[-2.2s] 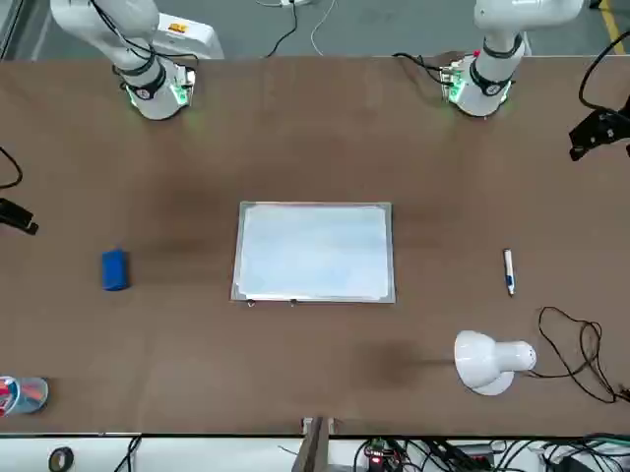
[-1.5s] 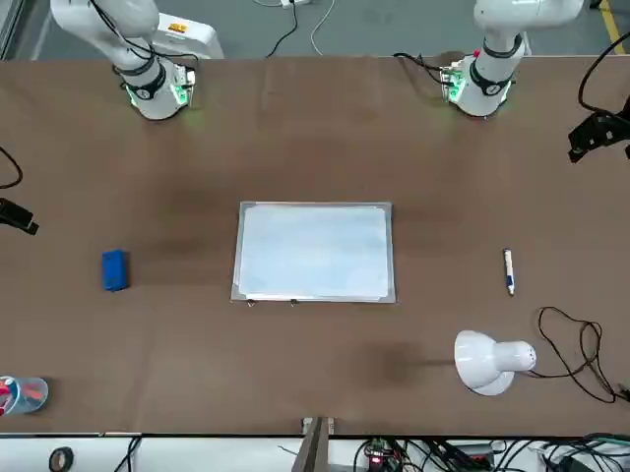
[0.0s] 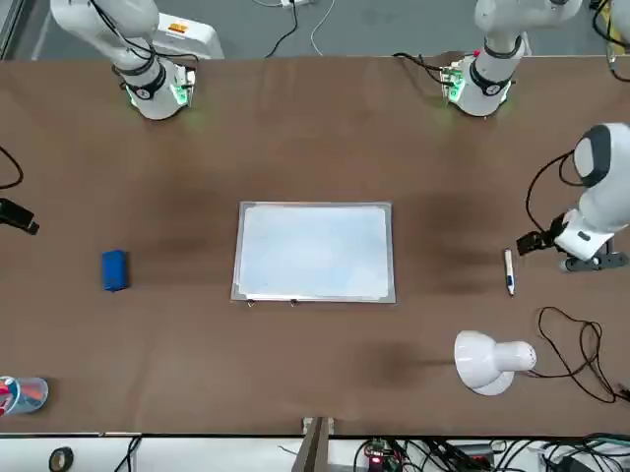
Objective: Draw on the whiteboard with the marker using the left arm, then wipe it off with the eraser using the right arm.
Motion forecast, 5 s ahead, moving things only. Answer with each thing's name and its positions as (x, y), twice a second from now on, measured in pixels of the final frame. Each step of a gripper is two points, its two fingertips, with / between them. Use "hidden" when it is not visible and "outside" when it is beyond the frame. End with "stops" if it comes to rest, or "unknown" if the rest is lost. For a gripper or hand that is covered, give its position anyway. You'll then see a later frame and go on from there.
white and blue marker: (509, 271) (509, 271) (509, 271) (509, 271) (509, 271) (509, 271) (509, 271) (510, 272) (510, 274) (504, 277) (485, 269)
right gripper: (521, 255)/(519, 242) (510, 258)/(509, 247) (507, 260)/(506, 249) (505, 261)/(506, 250) (503, 261)/(505, 249) (501, 261)/(504, 249) (500, 263)/(505, 251) (502, 263)/(507, 252) (503, 263)/(507, 254) (498, 265)/(501, 255) (479, 259)/(481, 250)

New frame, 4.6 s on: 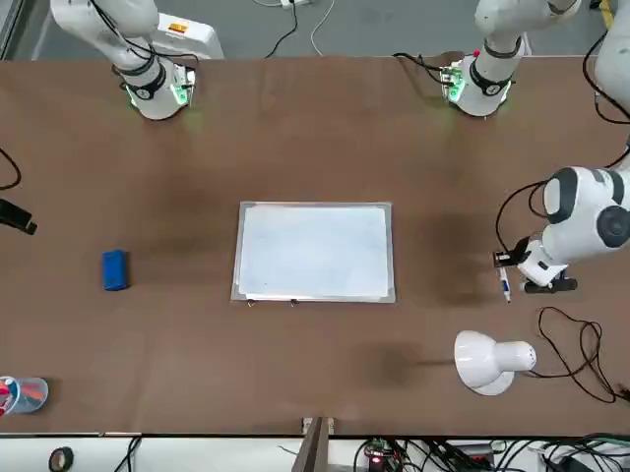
white and blue marker: (503, 277) (481, 267) (454, 257) (426, 248) (405, 243) (378, 240) (351, 237) (323, 239) (308, 235) (297, 231) (295, 230)
left gripper: (33, 234)/(30, 217) (33, 234)/(30, 217) (33, 234)/(30, 217) (33, 234)/(29, 217) (33, 234)/(29, 217) (33, 234)/(29, 217) (33, 234)/(29, 217) (33, 234)/(29, 217) (29, 236)/(25, 220) (25, 236)/(22, 220) (16, 229)/(13, 210)
right gripper: (497, 265)/(500, 256) (474, 258)/(477, 248) (447, 249)/(449, 240) (420, 241)/(423, 232) (399, 237)/(402, 230) (373, 235)/(375, 228) (346, 234)/(348, 228) (319, 237)/(320, 230) (303, 234)/(305, 227) (293, 230)/(294, 223) (291, 229)/(292, 222)

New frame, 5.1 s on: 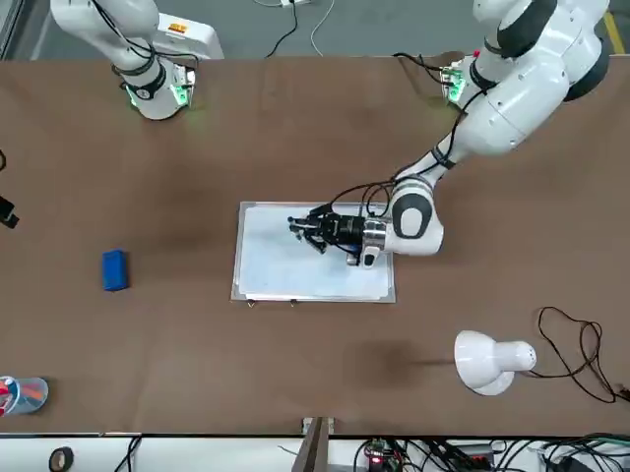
white and blue marker: (295, 230) (292, 227) (285, 222) (285, 222) (286, 225) (290, 230) (293, 234) (298, 230) (305, 224) (314, 230) (320, 237)
left gripper: (14, 227)/(11, 207) outside outside outside (3, 216)/(1, 197) (5, 217)/(3, 197) stops
right gripper: (291, 229)/(292, 222) (288, 226)/(290, 219) (281, 221)/(282, 214) (281, 221)/(282, 214) (282, 224)/(285, 217) (286, 229)/(288, 222) (289, 233)/(291, 226) (294, 229)/(296, 222) (301, 223)/(303, 216) (309, 228)/(311, 221) (314, 236)/(316, 229)

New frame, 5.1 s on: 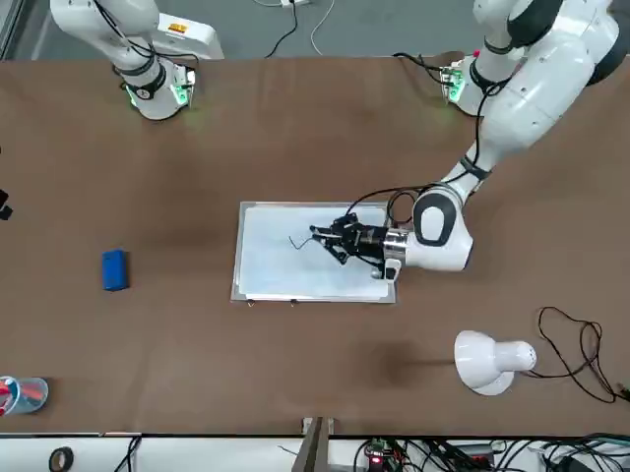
white and blue marker: (321, 239) (349, 260) (390, 262) (446, 262) (488, 264) (505, 261) (505, 257) (490, 251) stops
left gripper: (8, 218)/(6, 197) (8, 218)/(6, 197) (11, 219)/(9, 198) (27, 220)/(25, 201) (33, 234)/(32, 215) (35, 254)/(34, 235) (53, 288)/(53, 269) (96, 289)/(96, 271) (113, 271)/(116, 258) (110, 269)/(121, 256) (106, 268)/(127, 258)
right gripper: (315, 237)/(317, 230) (341, 256)/(345, 249) (382, 257)/(386, 250) (437, 258)/(442, 249) (480, 259)/(485, 250) (497, 253)/(503, 245) (497, 244)/(503, 237) (483, 235)/(489, 229) (480, 233)/(487, 227) (482, 237)/(489, 231) (478, 241)/(485, 234)

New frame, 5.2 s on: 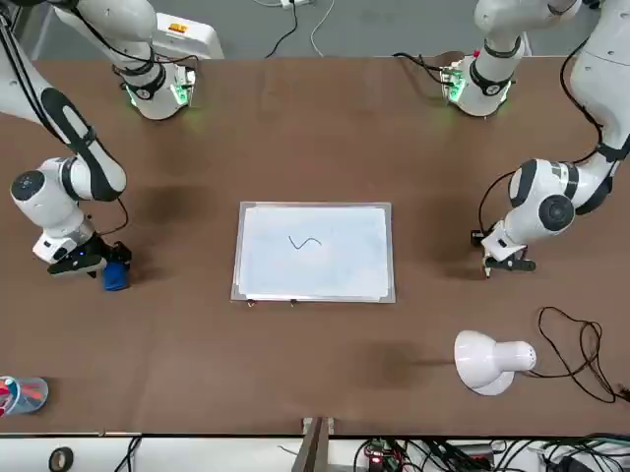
blue eraser: (114, 270) (114, 270) (114, 271) (113, 272) (118, 273) (146, 276) (195, 270) (244, 260) (268, 245) (271, 241) (275, 242)
left gripper: (104, 268)/(129, 260) (104, 269)/(130, 260) (103, 270)/(128, 261) (102, 270)/(126, 262) (107, 271)/(131, 263) (135, 273)/(159, 266) (185, 267)/(209, 261) (234, 258)/(257, 253) (258, 242)/(281, 239) (261, 237)/(285, 235) (265, 237)/(288, 237)
right gripper: (475, 243)/(481, 234) (470, 247)/(472, 237) (485, 249)/(485, 239) (508, 248)/(507, 236) (541, 226)/(537, 209) (555, 182)/(550, 160) (555, 171)/(550, 149) (554, 164)/(550, 142) (553, 168)/(549, 145) (555, 169)/(551, 146) (558, 170)/(554, 147)

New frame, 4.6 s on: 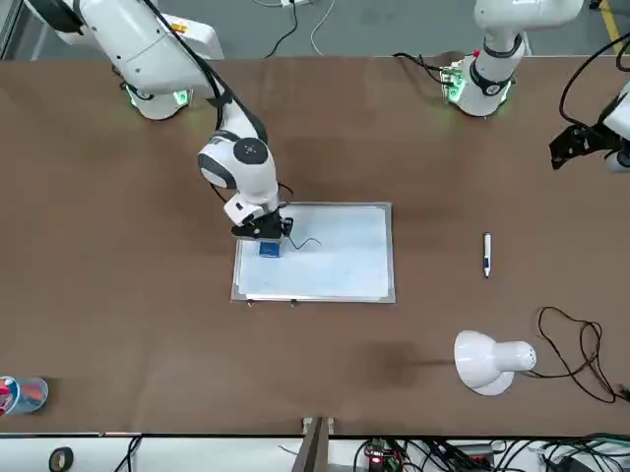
blue eraser: (271, 241) (276, 242) (291, 243) (312, 245) (327, 245) (319, 251) (291, 252) (275, 242) (277, 241) (295, 243) (319, 245)
left gripper: (261, 237)/(285, 235) (266, 237)/(289, 237) (281, 238)/(305, 239) (301, 240)/(326, 241) (316, 240)/(340, 242) (309, 246)/(332, 248) (281, 247)/(305, 248) (265, 238)/(289, 238) (266, 237)/(290, 236) (284, 239)/(308, 239) (308, 240)/(332, 241)
right gripper: (555, 169)/(551, 147) (558, 170)/(555, 147) (561, 170)/(558, 148) (561, 170)/(558, 148) (562, 170)/(558, 148) (562, 170)/(559, 148) (562, 170)/(559, 148) (562, 170)/(559, 148) (563, 170)/(559, 148) (567, 171)/(563, 149) (570, 171)/(567, 149)

